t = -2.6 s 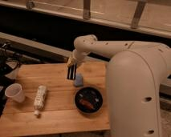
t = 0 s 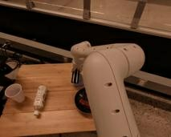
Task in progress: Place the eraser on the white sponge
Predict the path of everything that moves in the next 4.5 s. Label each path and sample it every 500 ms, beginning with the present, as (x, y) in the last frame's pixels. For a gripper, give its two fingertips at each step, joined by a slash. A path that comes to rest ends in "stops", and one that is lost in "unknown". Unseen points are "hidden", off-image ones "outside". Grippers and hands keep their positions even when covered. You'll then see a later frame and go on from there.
robot's right gripper: (76, 71)/(77, 72) (74, 72)/(77, 72) (74, 72)/(77, 72) (80, 71)/(82, 72) (78, 72)/(79, 72) (78, 72)/(79, 72) (78, 73)/(79, 73) (77, 73)/(79, 73) (73, 73)/(81, 73) (68, 72)/(85, 73)

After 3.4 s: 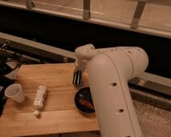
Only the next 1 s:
robot's right gripper: (77, 73)/(79, 73) (74, 73)/(80, 73) (69, 72)/(83, 73)

